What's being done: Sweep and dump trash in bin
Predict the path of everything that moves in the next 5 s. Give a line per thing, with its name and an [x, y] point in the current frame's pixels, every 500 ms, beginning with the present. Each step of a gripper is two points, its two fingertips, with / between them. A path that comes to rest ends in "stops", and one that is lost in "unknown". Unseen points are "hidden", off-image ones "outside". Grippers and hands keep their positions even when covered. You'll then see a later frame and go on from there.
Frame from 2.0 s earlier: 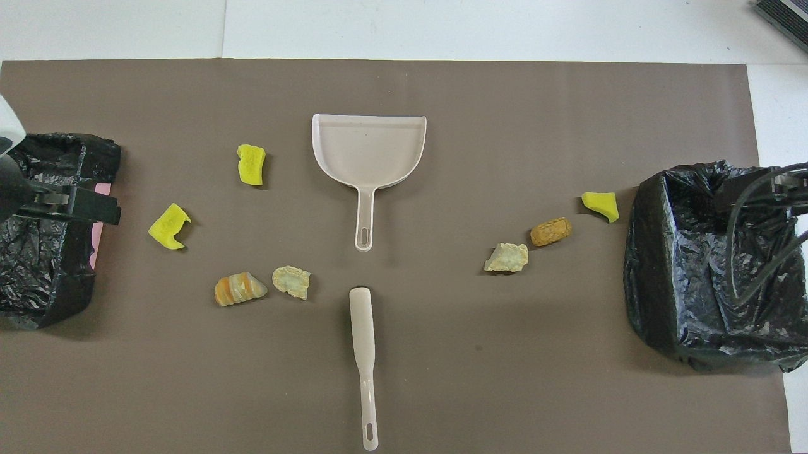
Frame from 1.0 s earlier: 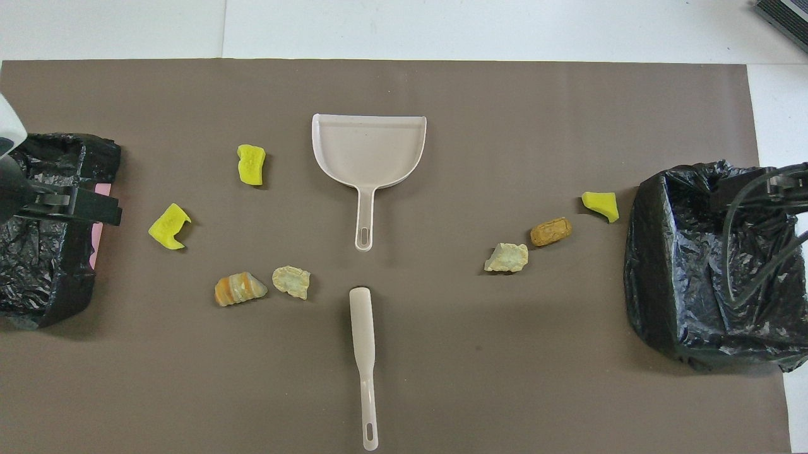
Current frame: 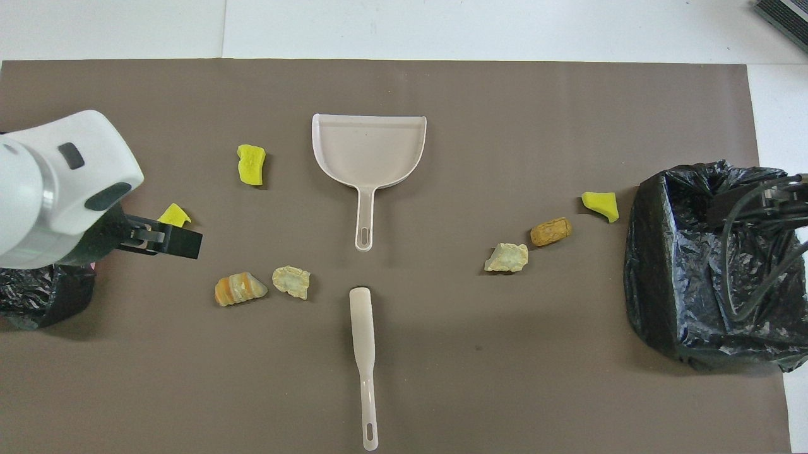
beige hand brush: [365, 364] [365, 364] [365, 364] [365, 364] [365, 364] [365, 364] [365, 364] [367, 364] [354, 364] [326, 363] [231, 305]
robot's left gripper: [189, 245]/[115, 233] [284, 312]/[215, 305] [349, 349]/[288, 345] [381, 389]/[326, 384] [389, 407]/[339, 403] [383, 407]/[342, 405] [378, 409]/[350, 408] [371, 410]/[358, 409] [358, 418]/[344, 416] [300, 407]/[285, 405] [230, 352]/[214, 352]
robot's right gripper: [783, 220]/[712, 217] [771, 220]/[701, 218] [727, 212]/[661, 213] [648, 190]/[586, 191] [535, 190]/[478, 186] [471, 187]/[420, 175] [414, 201]/[368, 188] [400, 204]/[355, 190] [390, 210]/[349, 201] [378, 208]/[362, 206] [390, 202]/[374, 202]

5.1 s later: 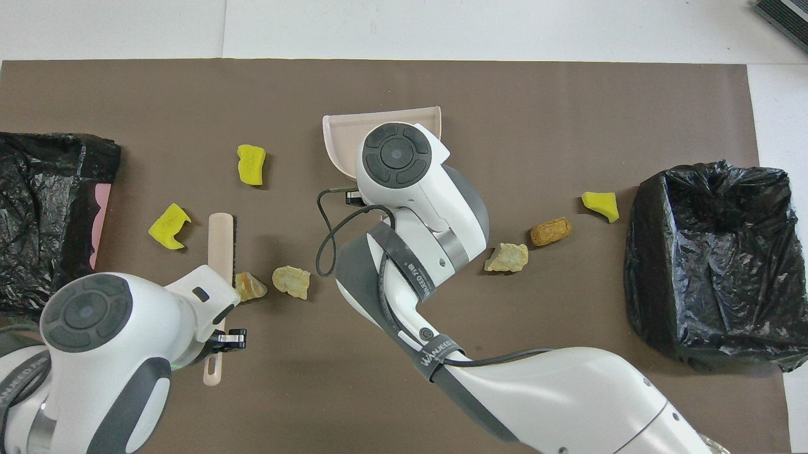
beige dustpan: [384, 163] [390, 178] [390, 183] [384, 255] [380, 264] [376, 265] [358, 268] [364, 260] [364, 260] [390, 233] [376, 246]
beige hand brush: [218, 296] [163, 272] [161, 274] [180, 347] [218, 340] [240, 331] [315, 309] [276, 285] [240, 269] [141, 253] [129, 253]
orange striped croissant piece: [240, 289] [240, 289] [240, 289] [240, 289] [244, 287] [268, 279] [348, 250] [356, 243] [356, 243] [385, 216] [371, 228]
pale bread chunk: [292, 281] [292, 281] [292, 281] [292, 281] [293, 281] [308, 277] [362, 269] [370, 262] [370, 262] [400, 234] [385, 246]
robot's left gripper: [225, 345]/[209, 345] [166, 319]/[150, 320] [170, 354]/[155, 357] [196, 386]/[181, 391] [235, 380]/[221, 384] [286, 351]/[272, 353] [319, 349]/[306, 347] [277, 331]/[262, 331] [183, 300]/[168, 300] [144, 300]/[128, 301] [133, 295]/[118, 297]
robot's right gripper: [393, 202]/[377, 202] [422, 209]/[407, 217] [429, 235]/[421, 249] [429, 242]/[429, 258] [428, 249]/[429, 265] [411, 257]/[410, 273] [407, 259]/[406, 275] [414, 253]/[413, 268] [415, 250]/[414, 266] [447, 224]/[446, 240] [431, 234]/[430, 251]

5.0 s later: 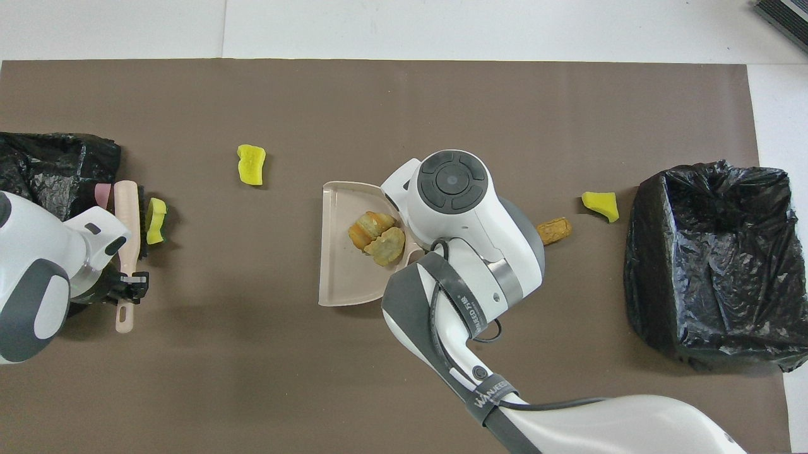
beige hand brush: [128, 253] [174, 249] [219, 256] [263, 269] [308, 282] [320, 290] [309, 311] [264, 272] [223, 208] [198, 171] [205, 181]
notched yellow sponge piece: [155, 221] [194, 218] [238, 224] [285, 236] [332, 248] [346, 251] [338, 265] [334, 270] [333, 270] [338, 272] [344, 272]
robot's left gripper: [133, 295]/[118, 298] [165, 286]/[150, 288] [230, 293]/[217, 293] [292, 309]/[278, 307] [328, 328]/[314, 326] [310, 341]/[296, 339] [302, 360]/[287, 358] [265, 325]/[251, 324] [209, 251]/[195, 247] [170, 204]/[158, 197] [177, 220]/[167, 212]
robot's right gripper: [431, 234]/[431, 251] [428, 235]/[428, 252] [427, 243]/[424, 258] [421, 248]/[418, 263] [417, 250]/[413, 266] [417, 250]/[413, 266] [417, 250]/[413, 266] [418, 251]/[415, 266] [418, 251]/[415, 266] [422, 251]/[419, 266] [430, 254]/[427, 270]

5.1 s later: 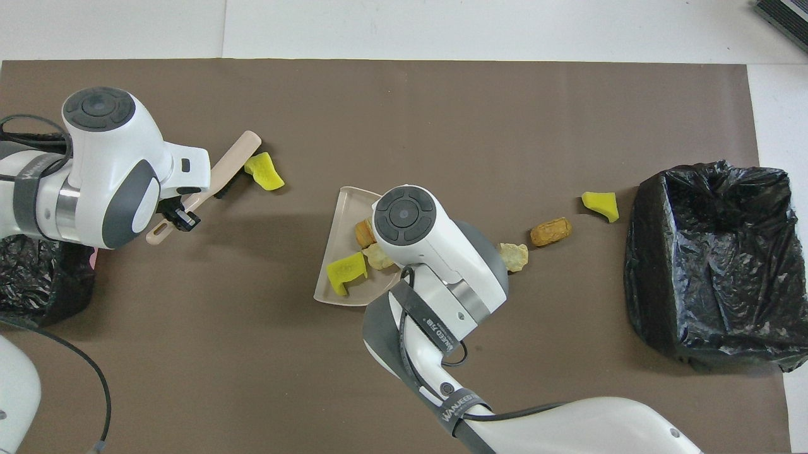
beige dustpan: [377, 255] [375, 255] [372, 255] [372, 255] [373, 254] [389, 240] [424, 216] [509, 219] [577, 228] [704, 243] [769, 267]
beige hand brush: [208, 185] [245, 211] [286, 245] [283, 250] [268, 244] [282, 257] [307, 289] [342, 360] [346, 382] [350, 392] [350, 391]
notched yellow sponge piece: [346, 272] [344, 272] [341, 272] [341, 272] [342, 271] [359, 259] [399, 242] [493, 249] [566, 256] [697, 272] [769, 296]
oblong yellow sponge piece: [264, 172] [296, 198] [329, 229] [332, 232] [332, 230] [345, 219] [377, 201] [461, 209] [529, 218] [658, 236] [722, 259]
orange striped croissant piece: [374, 230] [373, 230] [372, 230] [372, 230] [373, 228] [387, 214] [421, 192] [504, 195] [567, 202] [687, 215] [755, 240]
pale bread chunk: [381, 255] [380, 255] [377, 255] [377, 255] [378, 254] [394, 239] [432, 216] [518, 219] [585, 225] [710, 239] [781, 262]
robot's left gripper: [188, 225]/[178, 217] [236, 259]/[226, 252] [282, 294]/[270, 289] [271, 289]/[257, 287] [272, 287]/[257, 287] [280, 293]/[266, 294] [319, 331]/[305, 333] [354, 406]/[340, 407] [360, 432]/[347, 434] [361, 437]/[347, 438] [377, 433]/[341, 434]
robot's right gripper: [430, 255]/[427, 270] [428, 256]/[424, 272] [427, 257]/[423, 272] [427, 256]/[423, 272] [427, 255]/[423, 270] [447, 231]/[444, 247] [482, 210]/[481, 226] [575, 208]/[578, 224] [670, 213]/[675, 229] [756, 224]/[763, 241] outside

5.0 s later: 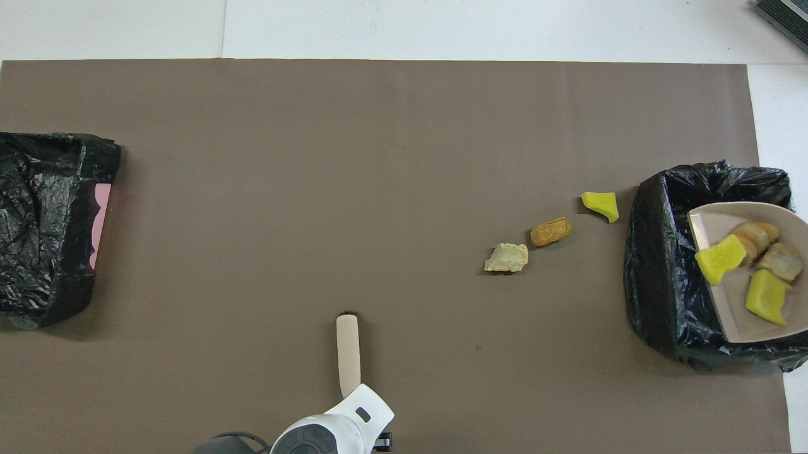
beige dustpan: [768, 267] [795, 265] [798, 273] [807, 280] [790, 270] [721, 258] [608, 242] [514, 213] [441, 197] [397, 199] [379, 197]
notched yellow sponge piece: [768, 296] [796, 293] [784, 308] [761, 332] [755, 337] [755, 337] hidden [755, 337] stops
oblong yellow sponge piece: [721, 259] [743, 260] [716, 272] [710, 288] [710, 288] [710, 288] hidden hidden [710, 288] stops
orange striped croissant piece: [754, 240] [782, 238] [769, 242] [749, 251] [745, 251] hidden hidden hidden [757, 250] stops
pale bread chunk: [780, 262] [803, 259] [789, 268] [754, 294] [744, 301] hidden hidden hidden [744, 301] stops
robot's left gripper: [375, 434]/[341, 435] [387, 340]/[336, 335] [308, 235]/[249, 229] [164, 205]/[94, 194] [101, 217]/[26, 204] [104, 220]/[28, 206] [97, 224]/[19, 210] [86, 222]/[8, 210] stops
robot's right gripper: outside outside outside outside outside outside [691, 236]/[691, 255] [575, 231]/[568, 246] [478, 241]/[463, 250] [399, 245]/[383, 246] [388, 238]/[367, 237]

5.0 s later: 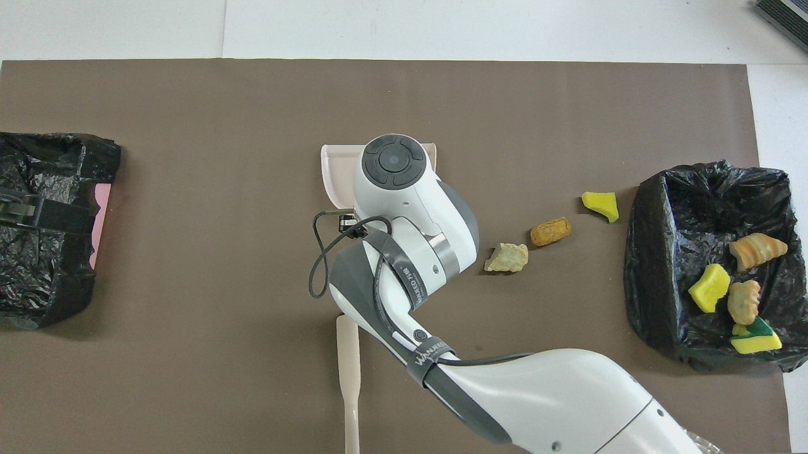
beige dustpan: [379, 197] [379, 197] [379, 197] [379, 197] [379, 197] [379, 197] [379, 197] [379, 197] [380, 196] [375, 195] [360, 193]
beige hand brush: [350, 391] [350, 391] [350, 391] [350, 391] [351, 391] [355, 393] [380, 389] [451, 361] [539, 311] [601, 266] [639, 232]
robot's left gripper: [82, 222]/[4, 210] [82, 222]/[4, 210] [84, 222]/[6, 210] [122, 217]/[45, 202] [273, 208]/[209, 198] [375, 228]/[321, 222] [401, 238]/[353, 236] [400, 250]/[358, 247] [392, 253]/[364, 251] [381, 252]/[366, 250] [320, 258]/[306, 248]
robot's right gripper: [388, 238]/[368, 237] [408, 249]/[357, 245] [405, 312]/[350, 316] [388, 378]/[335, 383] [374, 410]/[331, 414] [363, 425]/[350, 426] [382, 427]/[369, 428] [441, 406]/[427, 404] [532, 347]/[518, 345] [617, 283]/[603, 284] [648, 253]/[635, 255]

